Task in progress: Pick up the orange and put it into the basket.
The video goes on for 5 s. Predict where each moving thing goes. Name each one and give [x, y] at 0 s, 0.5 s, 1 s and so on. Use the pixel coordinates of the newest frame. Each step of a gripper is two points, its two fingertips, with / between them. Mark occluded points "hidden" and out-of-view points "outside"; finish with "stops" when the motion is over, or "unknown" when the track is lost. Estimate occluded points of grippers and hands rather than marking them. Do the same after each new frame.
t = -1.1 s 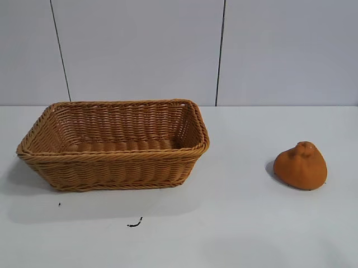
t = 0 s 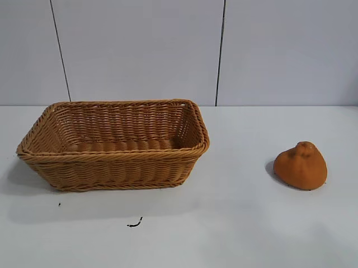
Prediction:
orange with knobby top: [301, 167] [301, 167] [301, 167] [303, 138] [304, 109] [271, 65] [168, 80] [131, 115] [138, 145] stops
black robot gripper: outside outside [289, 104]/[346, 112] [293, 103]/[334, 104] [298, 102]/[321, 96] [265, 70]/[284, 60] [162, 85]/[179, 76] [117, 109]/[147, 101] [117, 119]/[168, 112] [209, 82]/[255, 79] [294, 92]/[346, 93]

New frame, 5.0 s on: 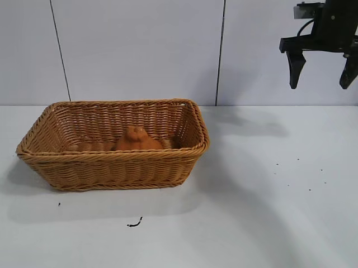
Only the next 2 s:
black robot gripper: [293, 88]/[344, 88] [302, 118]/[355, 118] outside outside outside

